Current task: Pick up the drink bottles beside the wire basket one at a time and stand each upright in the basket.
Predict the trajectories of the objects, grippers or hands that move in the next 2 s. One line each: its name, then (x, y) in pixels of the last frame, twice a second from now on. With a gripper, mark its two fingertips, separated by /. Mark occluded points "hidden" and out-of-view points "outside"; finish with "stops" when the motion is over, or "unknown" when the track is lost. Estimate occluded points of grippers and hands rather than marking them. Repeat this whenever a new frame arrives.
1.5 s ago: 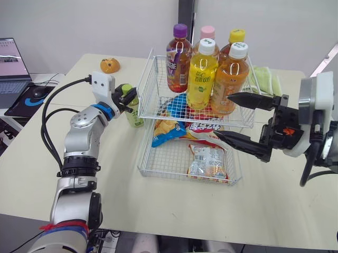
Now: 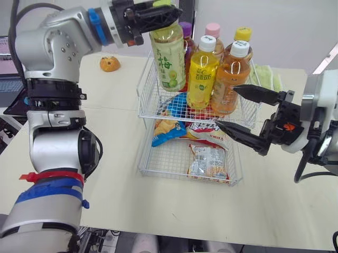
green tea bottle with green cap: (169, 49) (172, 66) (173, 73) stops
left gripper: (182, 11)/(170, 2) (189, 38)/(179, 25) (175, 63)/(162, 50) (145, 87)/(129, 76) (116, 110)/(95, 103)
right gripper: (233, 89)/(214, 121) (240, 84)/(220, 116) (258, 91)/(236, 118) (281, 106)/(259, 124) (305, 122)/(283, 130)

